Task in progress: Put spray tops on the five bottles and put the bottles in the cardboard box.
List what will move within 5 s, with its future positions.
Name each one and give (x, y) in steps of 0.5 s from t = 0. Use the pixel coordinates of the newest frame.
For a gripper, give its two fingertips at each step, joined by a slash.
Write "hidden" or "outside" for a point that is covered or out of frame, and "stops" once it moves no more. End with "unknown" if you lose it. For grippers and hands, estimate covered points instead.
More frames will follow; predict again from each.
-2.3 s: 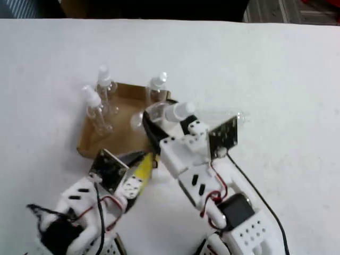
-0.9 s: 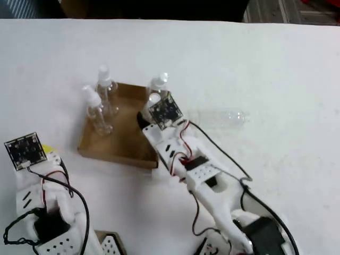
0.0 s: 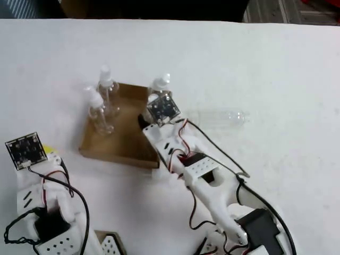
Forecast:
right gripper: (140, 114)/(161, 105) (138, 113)/(160, 103) (138, 112)/(159, 102) (137, 112)/(158, 103) (135, 114)/(156, 105) (137, 119)/(158, 109) (140, 121)/(164, 108) (140, 121)/(168, 104) (142, 121)/(173, 103) (151, 121)/(184, 103) (166, 129)/(199, 113)

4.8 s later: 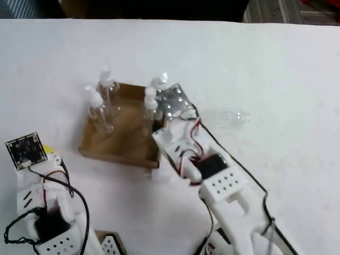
clear plastic bottle body: (219, 118) (219, 118) (219, 118) (219, 118) (219, 118) (219, 119) (219, 122) (219, 124) (174, 148) (113, 185) (87, 181)
left gripper: (39, 145)/(44, 145) (43, 145)/(48, 145) (66, 150)/(71, 150) (75, 158)/(80, 158) (76, 157)/(81, 157) (75, 158)/(79, 158) (60, 156)/(65, 156) (45, 154)/(50, 154) (15, 143)/(20, 142) outside outside
right gripper: (155, 121)/(189, 103) (177, 139)/(209, 125) (198, 156)/(228, 143) (228, 135)/(258, 137) (231, 113)/(260, 123) (219, 106)/(244, 126) (216, 108)/(239, 122) (213, 110)/(234, 119) (160, 133)/(183, 128) (95, 177)/(114, 163) (75, 182)/(93, 169)

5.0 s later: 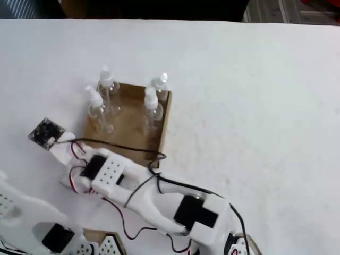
clear plastic bottle body: (85, 181) (83, 185) (83, 184) (83, 184) (82, 184) (78, 185) (73, 185) (68, 186) (60, 185) (56, 183) (55, 183)
left gripper: outside outside outside (6, 127)/(17, 123) (33, 154)/(62, 152) (42, 162)/(71, 160) (52, 170)/(80, 168) (56, 174)/(82, 173) (50, 175)/(72, 173) (45, 176)/(66, 172) (44, 177)/(65, 172)
right gripper: (73, 183)/(91, 169) (70, 186)/(91, 171) (77, 180)/(104, 142) (127, 162)/(156, 133) (143, 163)/(170, 136) (142, 167)/(169, 139) (141, 171)/(168, 143) (144, 177)/(169, 147) (157, 188)/(175, 156) (166, 196)/(175, 165) (162, 196)/(167, 167)

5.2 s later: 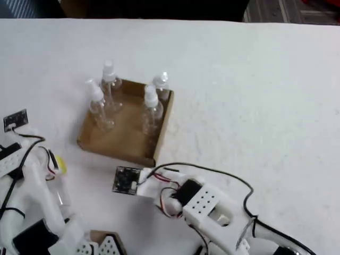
white spray top: (155, 175) hidden hidden hidden hidden (240, 173) (241, 151) (241, 150) (241, 149) (242, 140) (243, 132)
right gripper: (160, 196)/(164, 168) (159, 192)/(163, 165) (158, 189)/(161, 161) (162, 186)/(163, 169) (199, 191)/(198, 176) (240, 181)/(243, 166) (241, 159)/(246, 145) (252, 160)/(264, 155) (263, 160)/(282, 165) (258, 148)/(276, 152) (252, 135)/(271, 140)

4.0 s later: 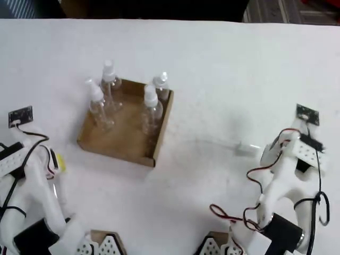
clear plastic bottle body: (53, 183) (53, 183) (53, 183) (53, 183) (53, 183) (53, 183) (53, 183) (50, 174) (38, 134) (56, 124) (103, 131)
white spray top: (241, 149) (242, 140) (243, 132) (244, 124) (242, 125) (239, 126) (238, 125) (242, 118) hidden (242, 56) (261, 56)
left gripper: (43, 174)/(64, 169) (43, 174)/(64, 169) (43, 174)/(64, 169) (43, 174)/(64, 169) (43, 174)/(64, 169) (43, 174)/(64, 169) (43, 174)/(64, 169) (40, 164)/(62, 159) (25, 125)/(54, 119) (43, 116)/(74, 112) (88, 122)/(121, 127)
right gripper: (263, 160)/(282, 165) (258, 148)/(276, 152) (252, 135)/(271, 140) (247, 122)/(266, 127) (240, 122)/(259, 130) (233, 123)/(252, 132) (228, 122)/(246, 132) (233, 111)/(250, 116) (230, 78)/(251, 75) (221, 51)/(250, 42) (234, 49)/(268, 37)

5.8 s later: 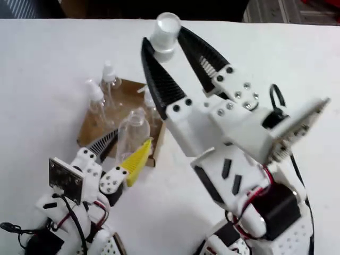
white spray top: (164, 40) (157, 45) (155, 57) (140, 71) (144, 64) (146, 61) (141, 66) (137, 72) (140, 89) (146, 100) (137, 103)
right gripper: (145, 38)/(179, 27) (139, 43)/(170, 31) (137, 55)/(168, 43) (123, 70)/(149, 56) (126, 63)/(155, 49) (128, 61)/(157, 46) (124, 66)/(151, 53) (121, 71)/(144, 59) (127, 91)/(147, 82) (133, 94)/(158, 79) (170, 59)/(178, 58)

